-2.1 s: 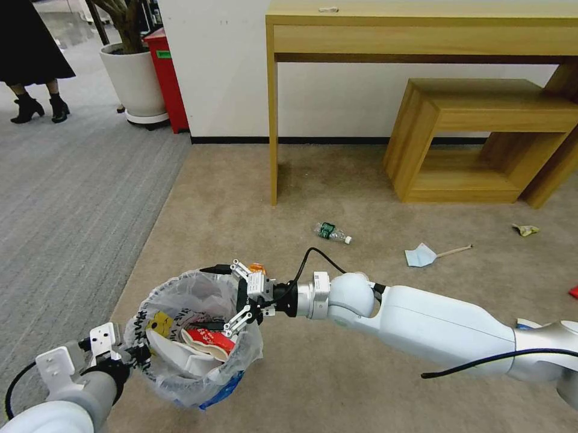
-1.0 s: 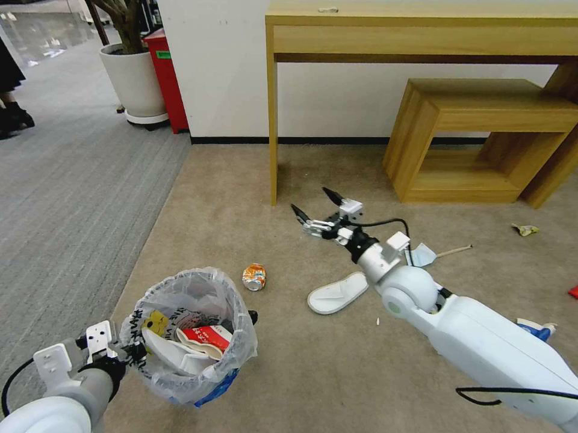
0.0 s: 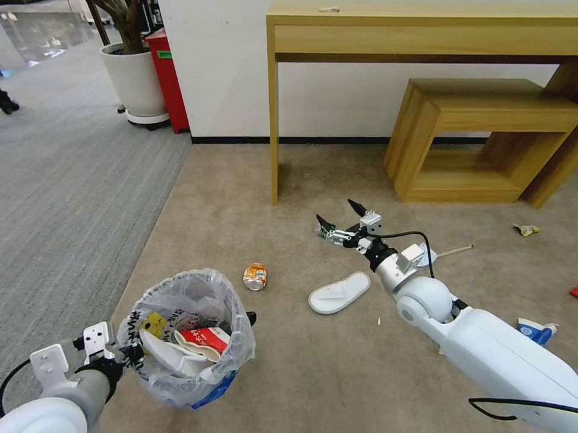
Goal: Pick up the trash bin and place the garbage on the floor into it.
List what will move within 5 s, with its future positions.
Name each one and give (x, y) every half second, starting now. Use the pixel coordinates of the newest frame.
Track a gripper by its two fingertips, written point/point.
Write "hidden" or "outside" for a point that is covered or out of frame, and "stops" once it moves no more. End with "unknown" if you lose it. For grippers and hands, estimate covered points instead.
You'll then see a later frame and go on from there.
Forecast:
trash bin with plastic liner: (187, 336) (187, 336) (184, 334) (179, 333) stops
white slipper: (339, 294) (350, 294) (352, 294) (352, 294) (354, 299) (356, 312) (358, 325) (361, 337) (362, 345) (363, 351) (363, 351)
orange soda can: (256, 277) (265, 277) (268, 277) (268, 277) (268, 281) (266, 294) (265, 306) (265, 317) (266, 324) (265, 329) (265, 329)
robot's left gripper: (143, 337)/(143, 337) (143, 337)/(143, 337) (139, 336)/(139, 336) (134, 335)/(134, 334) (130, 331)/(131, 331) stops
robot's right gripper: (350, 201)/(318, 216) (349, 202)/(318, 218) (351, 203)/(320, 218) (352, 203)/(321, 219) (351, 205)/(320, 221) (351, 206)/(320, 222) (351, 208)/(320, 224) (351, 208)/(320, 224) (351, 211)/(320, 228) (352, 211)/(321, 227) (376, 226)/(347, 249)

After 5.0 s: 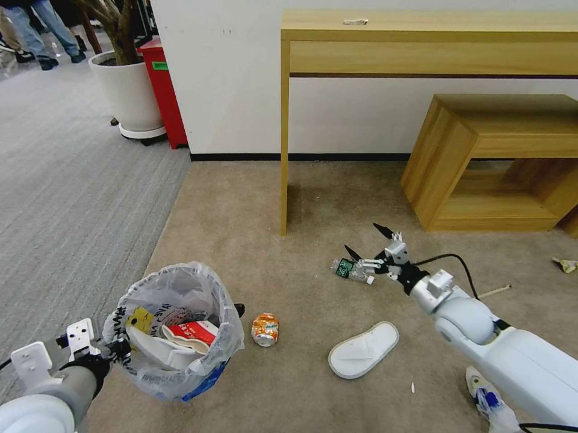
robot's right gripper: (376, 226)/(347, 249) (374, 231)/(356, 268) (370, 258)/(368, 298) (379, 280)/(383, 319) (386, 307)/(393, 347) (379, 314)/(384, 353) (372, 322)/(375, 359) (366, 329)/(369, 366) (370, 330)/(372, 365) (367, 325)/(368, 359) (360, 328)/(361, 362)

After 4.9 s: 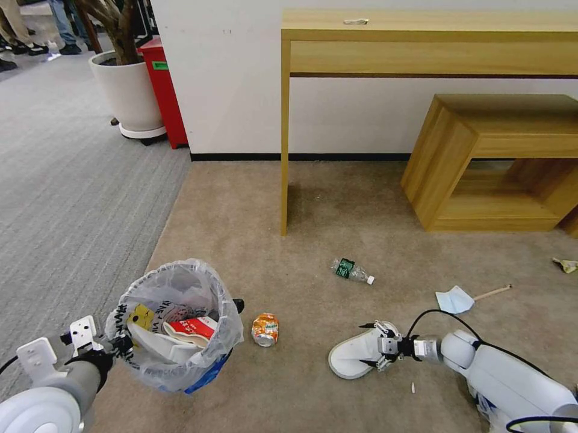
trash bin with plastic liner: (175, 325) (176, 324) (177, 324) (178, 324) (178, 327) (181, 329) (184, 330) (187, 331) stops
white slipper: (363, 351) (363, 349) (361, 345) (359, 342) (354, 321) (342, 292) (323, 268) (295, 246) (252, 240) (207, 242) (167, 256)
robot's left gripper: (131, 329)/(131, 329) (132, 328)/(133, 328) (133, 328)/(134, 328) (134, 328)/(134, 328) (134, 331)/(135, 330) (138, 331)/(138, 331) (141, 331)/(142, 331) (144, 331)/(144, 331) stops
robot's right gripper: (362, 327)/(363, 361) (361, 330)/(361, 355) (357, 338)/(357, 345) (355, 341)/(355, 341) (351, 322)/(351, 322) (344, 289)/(344, 289) (323, 259)/(323, 260) (299, 241)/(299, 241) (263, 233)/(262, 234) (216, 249)/(216, 249) (185, 256)/(185, 256)

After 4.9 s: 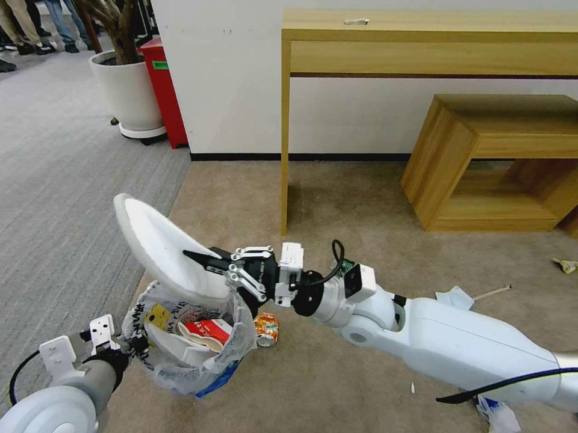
trash bin with plastic liner: (190, 329) (190, 327) (191, 325) (191, 325) (192, 326) (193, 328) (193, 329) (191, 329) (190, 329) (184, 329) (174, 328)
white slipper: (170, 252) (157, 272) (158, 295) (154, 306) (158, 304) (163, 302) (169, 304) (176, 315) (183, 325) (182, 331) (173, 329)
robot's left gripper: (147, 328)/(148, 328) (146, 325)/(147, 324) (146, 323)/(147, 322) (148, 323)/(148, 323) (149, 324)/(149, 324) (150, 325)/(151, 325) (152, 323)/(152, 323) (148, 320)/(148, 320) (147, 321)/(147, 321) (142, 323)/(142, 323) (129, 321)/(130, 321)
robot's right gripper: (189, 254)/(189, 254) (174, 271)/(174, 271) (171, 293)/(171, 293) (167, 303)/(167, 303) (166, 306)/(166, 306) (173, 299)/(173, 299) (181, 299)/(181, 299) (192, 293)/(189, 304) (194, 279)/(182, 319) (223, 228)/(203, 271) (282, 206)/(257, 236)

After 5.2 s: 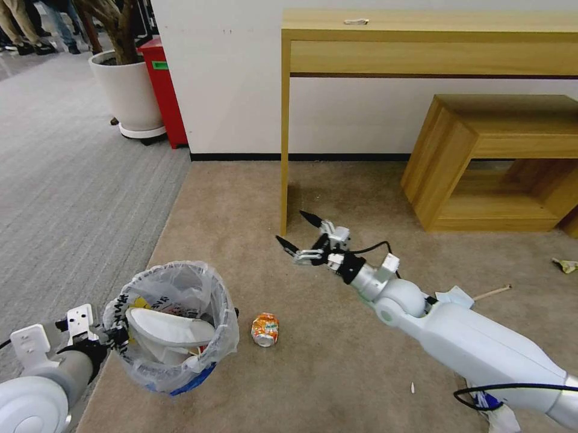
robot's right gripper: (302, 213)/(278, 238) (324, 238)/(303, 249) (323, 285)/(305, 292) (321, 329)/(302, 337) (315, 342)/(296, 351) (309, 341)/(291, 349) stops

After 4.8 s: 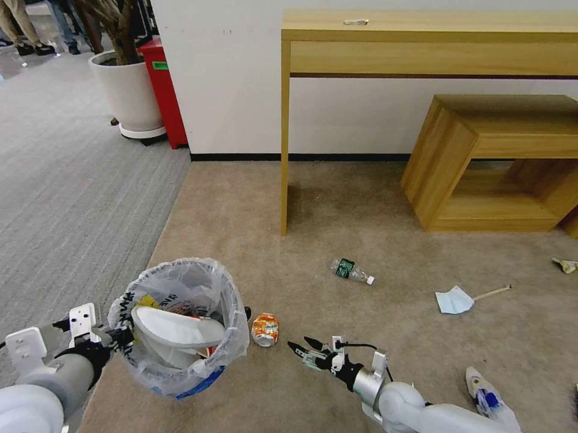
trash bin with plastic liner: (180, 327) (178, 327) (178, 328) (178, 330) (180, 333) (181, 335) (181, 336) (181, 336) (182, 336) stops
white slipper: (178, 327) (177, 327) (177, 328) (177, 331) (178, 334) (179, 335) (179, 336) (179, 336) (180, 336) stops
robot's left gripper: (135, 318)/(135, 318) (134, 318)/(134, 318) (135, 319)/(135, 319) (133, 322)/(134, 322) (135, 325)/(135, 325) (135, 327)/(135, 326) (136, 326)/(137, 326) (138, 326)/(138, 326) (137, 326)/(137, 326) (137, 328)/(137, 328) (138, 332)/(138, 332)
robot's right gripper: (305, 339)/(290, 344) (306, 341)/(290, 345) (302, 339)/(286, 342) (300, 340)/(284, 343) (296, 342)/(280, 345) (283, 341)/(266, 344) (285, 340)/(268, 343) (285, 343)/(267, 345) (279, 341)/(259, 345) (280, 340)/(260, 342) (283, 331)/(264, 333)

